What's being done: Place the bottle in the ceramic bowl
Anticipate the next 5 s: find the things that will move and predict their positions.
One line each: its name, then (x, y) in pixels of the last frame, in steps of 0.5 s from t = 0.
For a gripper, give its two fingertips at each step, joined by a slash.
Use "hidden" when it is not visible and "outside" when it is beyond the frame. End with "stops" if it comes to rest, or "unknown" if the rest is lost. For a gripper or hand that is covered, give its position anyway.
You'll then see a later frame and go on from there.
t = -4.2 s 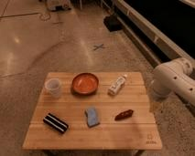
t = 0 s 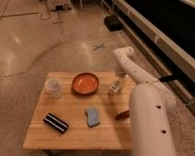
small white bottle: (117, 85) (111, 86) (105, 84) (101, 79) (101, 79) (101, 79) (101, 79) (101, 79) (100, 79) (99, 79) (98, 78)
orange ceramic bowl: (85, 84) (84, 83) (81, 83) (79, 82) stops
robot's right gripper: (119, 87)/(114, 78) (109, 84)/(108, 82) (102, 84)/(101, 82) (98, 83)/(96, 80) (93, 85)/(87, 76) (100, 82)/(89, 70) (109, 79)/(95, 70) (107, 83)/(92, 75) (107, 83)/(93, 76) (108, 83)/(95, 77) (102, 81)/(96, 78)

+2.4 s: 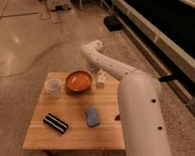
small white bottle: (101, 79) (101, 79) (101, 79) (100, 79) (99, 79) (98, 79) (97, 78) (96, 79) (91, 80) (87, 82) (90, 84)
orange ceramic bowl: (79, 82) (79, 82) (79, 82) (79, 82) (78, 82) (78, 82) (78, 82) (77, 82) (74, 81) (72, 81) (70, 81)
robot's right gripper: (98, 83)/(87, 71) (109, 79)/(95, 69) (107, 82)/(93, 74) (107, 83)/(93, 76) (108, 83)/(94, 77) (103, 82)/(95, 78) (98, 79)/(95, 78) (97, 80)/(90, 77) (95, 81)/(84, 77) (90, 81)/(78, 77) (91, 80)/(79, 76)

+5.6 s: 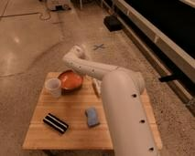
small white bottle: (98, 87) (99, 87) (99, 87) (99, 87) (99, 87) (99, 87) (97, 87) (95, 86) (92, 85) (90, 84) (87, 83)
robot's right gripper: (89, 80)/(77, 77) (97, 81)/(85, 78) (99, 85)/(86, 82) (101, 87)/(88, 85) (104, 88)/(91, 87) (105, 89)/(92, 89) (101, 89)/(97, 89) (94, 87)/(93, 87) (90, 85)/(89, 85) (93, 86)/(84, 86) (88, 83)/(80, 84)

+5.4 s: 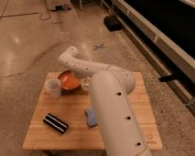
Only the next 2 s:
small white bottle: (85, 83) (84, 80) (81, 77) (77, 77) (74, 77)
robot's right gripper: (88, 84)/(82, 85) (88, 81)/(80, 82) (83, 79)/(78, 79) (73, 77)/(72, 77) (78, 79)/(70, 80)

